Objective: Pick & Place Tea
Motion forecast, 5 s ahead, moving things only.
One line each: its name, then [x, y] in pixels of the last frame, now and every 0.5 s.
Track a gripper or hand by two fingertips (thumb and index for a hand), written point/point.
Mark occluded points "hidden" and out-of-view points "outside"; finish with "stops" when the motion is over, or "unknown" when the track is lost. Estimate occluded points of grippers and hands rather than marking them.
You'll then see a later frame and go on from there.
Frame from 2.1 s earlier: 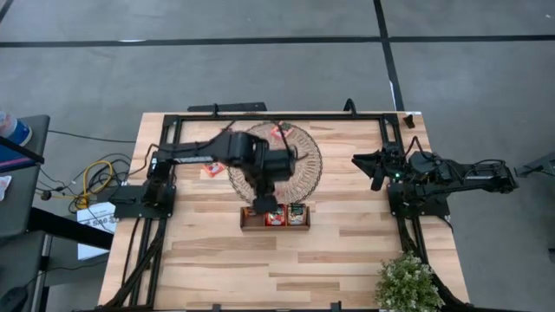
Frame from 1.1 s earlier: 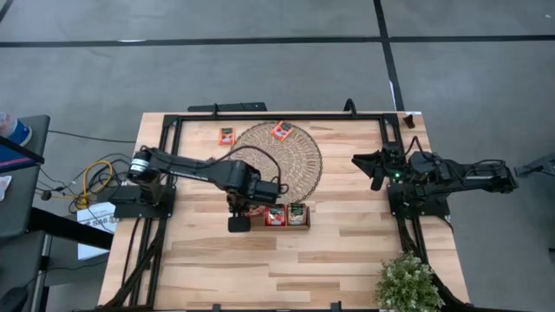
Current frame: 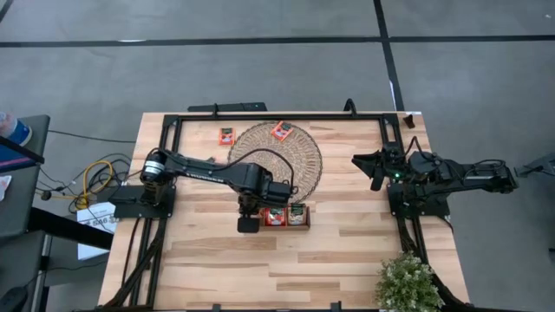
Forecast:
robot's left gripper: [248, 210]/[248, 210] [249, 210]/[249, 210] [249, 208]/[249, 208] [250, 207]/[250, 207] [253, 205]/[253, 205] [253, 203]/[253, 205] [251, 191]/[251, 198] [236, 164]/[237, 171] [221, 137]/[224, 143] [220, 124]/[225, 129] [204, 147]/[209, 150]

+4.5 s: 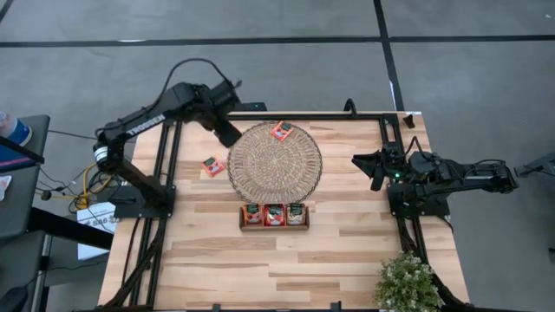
robot's left gripper: [220, 124]/[225, 129] [204, 147]/[209, 150] [208, 151]/[212, 154] [207, 159]/[211, 162] [206, 158]/[210, 161] [206, 159]/[210, 162] [206, 160]/[210, 162] [207, 160]/[212, 162] [207, 160]/[211, 163] [210, 164]/[211, 164] [211, 164]/[211, 164]

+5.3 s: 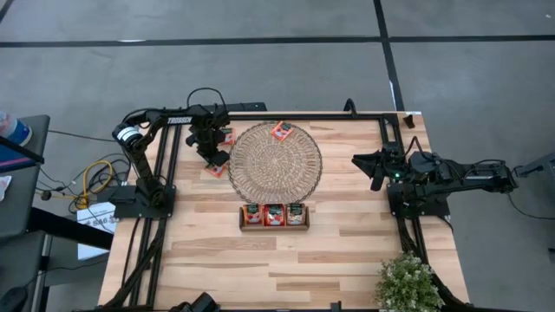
orange tea packet: [215, 168] [215, 164] [219, 154] [229, 153] hidden hidden hidden hidden hidden hidden [251, 211]
robot's left gripper: [210, 164]/[210, 164] [208, 158]/[208, 158] [215, 148]/[215, 148] [231, 151]/[231, 151] [237, 178]/[237, 178] [237, 197]/[237, 197] [248, 204]/[248, 204] stops

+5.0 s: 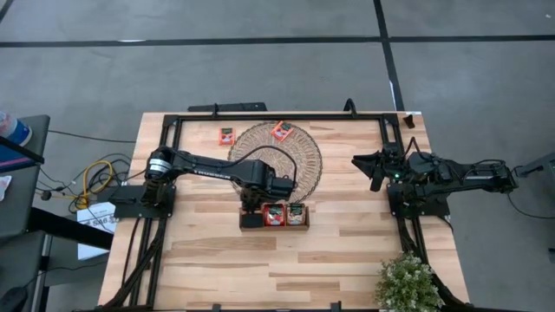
robot's left gripper: [248, 207]/[248, 207] [254, 208]/[254, 208] [255, 209]/[255, 209] [255, 209]/[255, 210] [246, 204]/[246, 208] [238, 158]/[239, 163] [229, 113]/[232, 116] [230, 110]/[232, 114] [228, 121]/[230, 125] [229, 122]/[230, 125] [220, 129]/[221, 132]

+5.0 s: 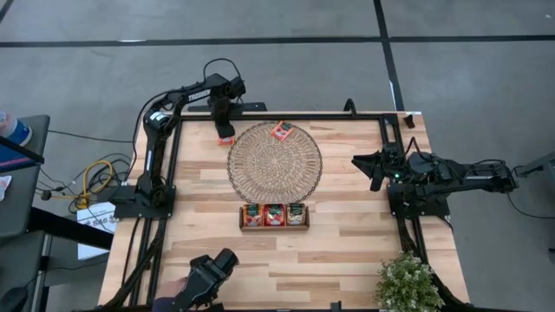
orange tea packet: [226, 136] [226, 136] [226, 136] [226, 137] [228, 131] [234, 126] [239, 125] hidden [265, 183] [253, 205] [253, 214]
hand on the left: [199, 289]/[192, 276] [200, 287]/[193, 274] [200, 286]/[194, 275] [200, 285]/[197, 278] [202, 281]/[198, 273] [210, 288]/[204, 280] [220, 300]/[211, 290] outside outside outside outside
robot's left gripper: [220, 129]/[221, 132] [224, 127]/[225, 130] [226, 129]/[227, 132] [226, 133]/[226, 135] [224, 129]/[224, 129] [229, 118]/[229, 118] [243, 123]/[243, 123] [256, 141]/[256, 141] [258, 177]/[258, 177] [239, 201]/[239, 201] [245, 207]/[245, 207]

